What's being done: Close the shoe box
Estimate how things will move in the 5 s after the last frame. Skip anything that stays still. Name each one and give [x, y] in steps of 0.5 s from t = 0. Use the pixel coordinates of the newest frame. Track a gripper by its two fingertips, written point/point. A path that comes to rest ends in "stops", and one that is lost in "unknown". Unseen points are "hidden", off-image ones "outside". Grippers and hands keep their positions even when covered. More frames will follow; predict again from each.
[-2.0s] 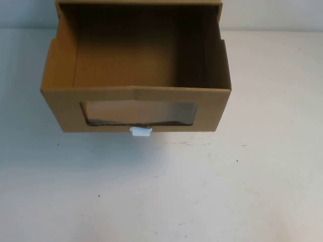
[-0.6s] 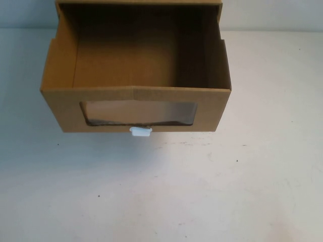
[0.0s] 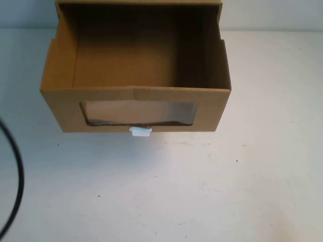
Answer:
brown cardboard shoe box drawer: [136, 71] [136, 71] [136, 71] [136, 71] [136, 71] [136, 71] [137, 70] [139, 65] [138, 62] [139, 52] [138, 41]
left gripper: outside outside outside outside [66, 0]/[62, 1] [67, 0]/[62, 1] [68, 0]/[64, 1] [70, 0]/[65, 2] [71, 0]/[66, 2] [74, 0]/[67, 2] [85, 0]/[71, 4]
right gripper: outside outside outside outside outside [142, 119]/[148, 142] [134, 102]/[134, 119] [132, 83]/[127, 94] [133, 85]/[127, 95] [132, 66]/[127, 75] [128, 40]/[124, 47]

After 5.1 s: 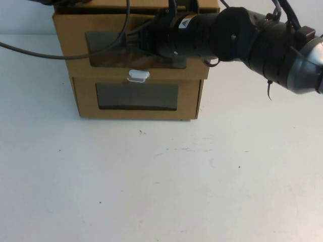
brown cardboard shoe box drawer: [137, 39] [137, 34] [137, 33] [136, 30] stops
left gripper: [88, 1]/[72, 5] [89, 1]/[73, 5] outside outside outside outside [9, 206]/[2, 204] [11, 207]/[4, 205] [13, 208]/[5, 206] [13, 208]/[5, 206] outside
right gripper: [127, 34]/[123, 41] [126, 25]/[122, 31] [131, 12]/[126, 19] [237, 107]/[235, 118] [322, 188]/[320, 201] [311, 211]/[305, 222] [299, 223]/[291, 234] outside outside outside outside

